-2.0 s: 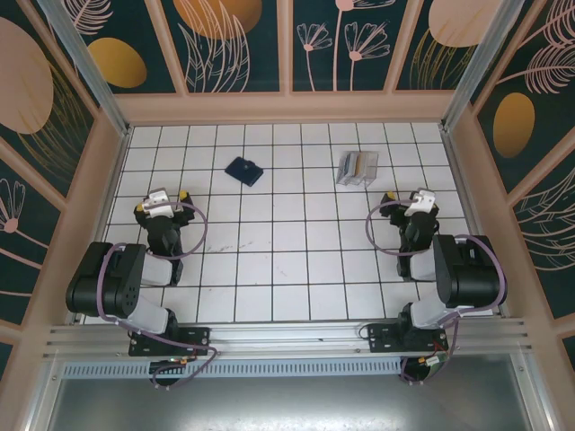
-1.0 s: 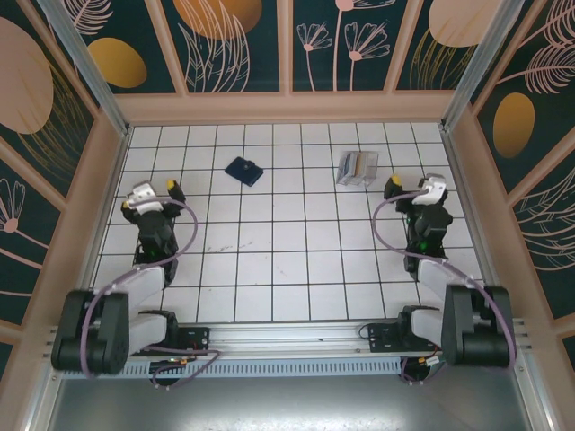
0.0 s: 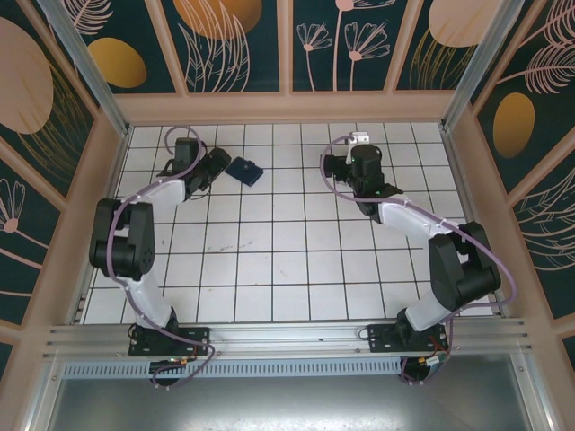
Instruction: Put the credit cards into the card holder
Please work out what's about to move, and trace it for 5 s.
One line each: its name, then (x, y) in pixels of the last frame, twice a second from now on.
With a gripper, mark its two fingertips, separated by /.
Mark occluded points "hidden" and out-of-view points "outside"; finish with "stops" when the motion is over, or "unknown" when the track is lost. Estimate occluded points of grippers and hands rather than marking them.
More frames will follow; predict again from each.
dark blue card holder wallet: (243, 171) (245, 171) (249, 171) (252, 174) (253, 175) (253, 175) (252, 171) (254, 192) (256, 197) stops
robot's left gripper: (210, 175)/(225, 159) (220, 178)/(231, 167) (233, 170)/(233, 169) (236, 189)/(237, 189) (239, 189)/(245, 184) (241, 188)/(247, 182) (240, 184)/(245, 180) (231, 194)/(246, 181) (237, 206)/(247, 197) (243, 206)/(248, 202) (245, 206)/(248, 203)
robot's right gripper: (328, 156)/(358, 154) (320, 159)/(351, 156) (307, 165)/(338, 160) (287, 170)/(307, 167) (263, 179)/(276, 178) (261, 180)/(271, 181) (262, 180)/(262, 180) (265, 201)/(265, 201) (264, 214)/(266, 215) (264, 204)/(271, 207) (264, 205)/(267, 206)

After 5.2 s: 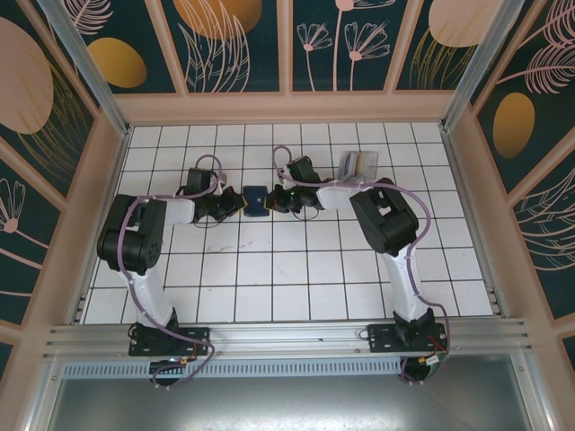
robot's left gripper: (245, 205)/(246, 204) (246, 199)/(247, 199) (245, 192)/(246, 192) (243, 196)/(243, 196) (243, 198)/(243, 198) (243, 200)/(244, 200) (244, 201)/(245, 201) (242, 206)/(251, 199) (247, 206)/(256, 199) (248, 204)/(257, 196) (244, 208)/(251, 204)
robot's right gripper: (265, 206)/(266, 206) (262, 203)/(267, 204) (257, 191)/(267, 192) (257, 191)/(270, 192) (248, 191)/(261, 191) (255, 196)/(264, 196) (270, 197)/(270, 197) (286, 200)/(286, 200) (272, 192)/(272, 192) (266, 189)/(266, 189) (266, 188)/(266, 188)

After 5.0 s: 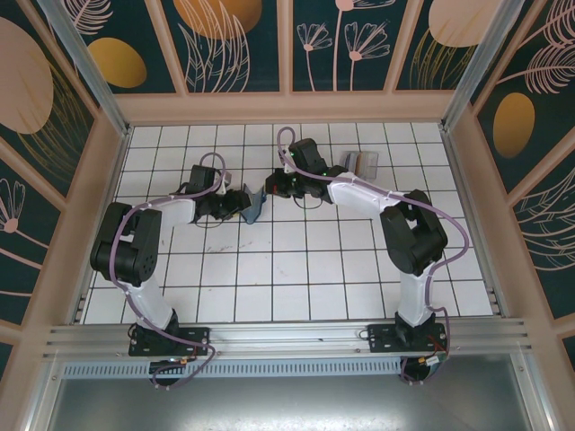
dark blue card holder wallet: (254, 204) (261, 207) (268, 208) (273, 209) stops
robot's left gripper: (244, 208)/(250, 204) (239, 212)/(244, 209) (242, 216)/(245, 215) (250, 212)/(250, 212) stops
robot's right gripper: (266, 188)/(266, 188) (294, 192)/(294, 192) (305, 197)/(312, 198) (276, 196)/(289, 197) (259, 209)/(273, 210) (258, 214)/(270, 215) (265, 214)/(275, 215) (273, 210)/(278, 211) (278, 210)/(282, 211) (278, 209)/(285, 211) (268, 203)/(274, 206)

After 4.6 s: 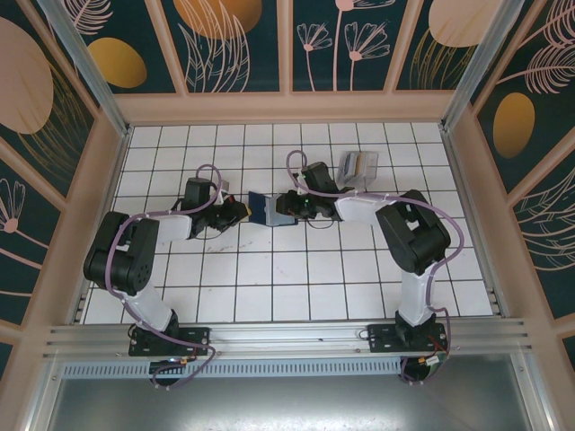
dark blue card holder wallet: (273, 208) (275, 209) (276, 209) (274, 210) (269, 211) (266, 215) (263, 218) stops
robot's left gripper: (249, 213)/(249, 212) (252, 213)/(254, 210) (237, 210)/(245, 200) (236, 209)/(245, 200) (232, 212)/(241, 201) (237, 216)/(247, 207) (238, 210)/(247, 200) (223, 205)/(232, 195) (234, 192)/(246, 186) (233, 207)/(250, 203) (239, 214)/(255, 214)
robot's right gripper: (277, 208)/(284, 210) (266, 205)/(272, 207) (258, 203)/(265, 206) (259, 196)/(268, 199) (248, 205)/(258, 206) (264, 196)/(268, 196) (254, 220)/(256, 220) (251, 212)/(256, 213) (260, 199)/(267, 201) (291, 176)/(299, 179) (315, 163)/(326, 167)

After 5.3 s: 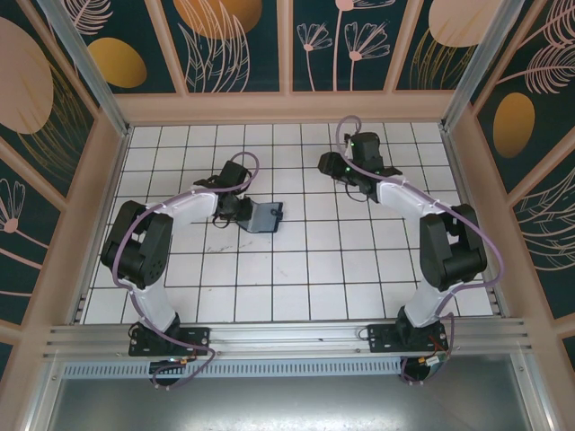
dark blue card holder wallet: (258, 216) (272, 218) (285, 217) (279, 218) stops
robot's left gripper: (240, 214)/(246, 214) (270, 229)/(274, 227) (269, 226)/(277, 222) (251, 226)/(262, 222) (241, 216)/(255, 211) (236, 209)/(250, 203) (235, 206)/(249, 200) (238, 199)/(251, 195) (242, 201)/(257, 199) stops
robot's right gripper: (322, 163)/(333, 167) (344, 162)/(356, 168) (355, 153)/(368, 158) (357, 155)/(371, 159) (357, 156)/(374, 160) (362, 159)/(376, 161) (360, 160)/(375, 162) (359, 163)/(373, 165) (363, 164)/(375, 165) (367, 165)/(376, 165) (369, 164)/(377, 165)

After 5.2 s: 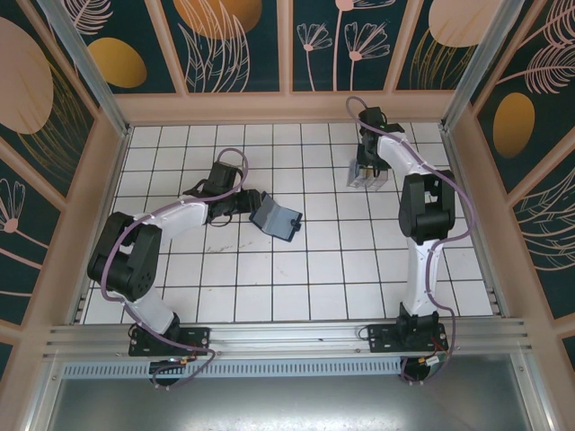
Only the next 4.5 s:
dark blue card holder wallet: (275, 217) (277, 219) (280, 221) (282, 222) stops
robot's left gripper: (243, 202)/(257, 201) (243, 202)/(257, 201) (245, 206)/(258, 204) (245, 207)/(259, 205) (246, 208)/(260, 206) (246, 210)/(259, 209) stops

